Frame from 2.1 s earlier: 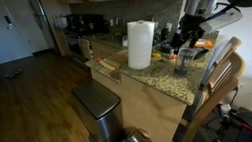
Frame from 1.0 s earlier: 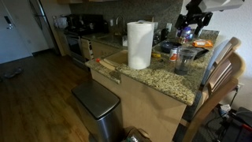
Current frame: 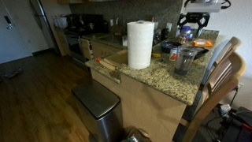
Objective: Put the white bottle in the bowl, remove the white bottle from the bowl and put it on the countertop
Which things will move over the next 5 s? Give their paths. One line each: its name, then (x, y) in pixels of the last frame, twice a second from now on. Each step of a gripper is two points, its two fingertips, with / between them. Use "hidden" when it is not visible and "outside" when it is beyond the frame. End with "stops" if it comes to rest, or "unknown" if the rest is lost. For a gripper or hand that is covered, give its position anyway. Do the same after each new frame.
white bottle with orange label: (174, 54) (174, 54) (174, 54) (174, 54) (174, 54) (176, 54) (178, 53) (180, 53) stops
gripper: (196, 33)/(181, 32) (189, 40)/(175, 39) (186, 44)/(173, 42) (186, 43)/(173, 41) (185, 46)/(172, 44) (184, 48)/(171, 48) (183, 51)/(170, 51) (182, 46)/(169, 45) (186, 45)/(175, 43) (189, 45)/(178, 43) (188, 48)/(176, 46)

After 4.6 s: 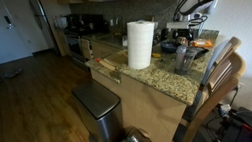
white bottle with orange label: (180, 53) (180, 53) (180, 53) (180, 53) (180, 52) (181, 47) (182, 38) (183, 29) (176, 33) (172, 37) (173, 40)
gripper: (188, 46)/(177, 44) (188, 48)/(176, 46) (191, 46)/(181, 44) (190, 50)/(179, 48) (189, 51)/(180, 50) (187, 51)/(181, 49) (185, 32)/(180, 29) (187, 22)/(182, 19) (179, 31)/(175, 28) (171, 37)/(166, 34) (174, 40)/(169, 38)

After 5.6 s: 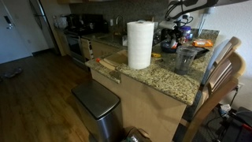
gripper: (177, 42)/(172, 40) (180, 42)/(173, 40) (179, 38)/(173, 33) (178, 26)/(173, 19) (178, 28)/(172, 22) (178, 33)/(170, 28) (177, 36)/(170, 32) (177, 40)/(169, 37) (177, 39)/(171, 35) (177, 40)/(171, 36) (178, 42)/(172, 39)

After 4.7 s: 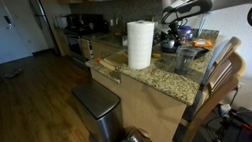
white bottle with orange label: (171, 45) (171, 45) (171, 45) (172, 45) (171, 43) (171, 40) (171, 36) (173, 30) (176, 31) (176, 39) (175, 44)
gripper: (178, 42)/(171, 39) (178, 42)/(172, 38) (177, 41)/(171, 37) (177, 44)/(171, 40) (177, 44)/(171, 40) (176, 44)/(172, 42) (175, 41)/(171, 38) (176, 25)/(172, 23) (181, 26)/(175, 25) (176, 38)/(169, 39) (182, 39)/(175, 41)

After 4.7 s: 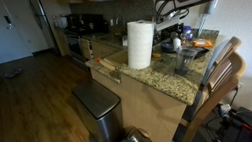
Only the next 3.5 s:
white bottle with orange label: (177, 43) (173, 45) (168, 47) (167, 50) stops
gripper: (180, 39)/(173, 41) (182, 40)/(174, 41) (172, 43)/(166, 43) (170, 48)/(163, 47) (170, 48)/(164, 48) (172, 46)/(162, 45) (177, 32)/(166, 30) (195, 4)/(182, 3)

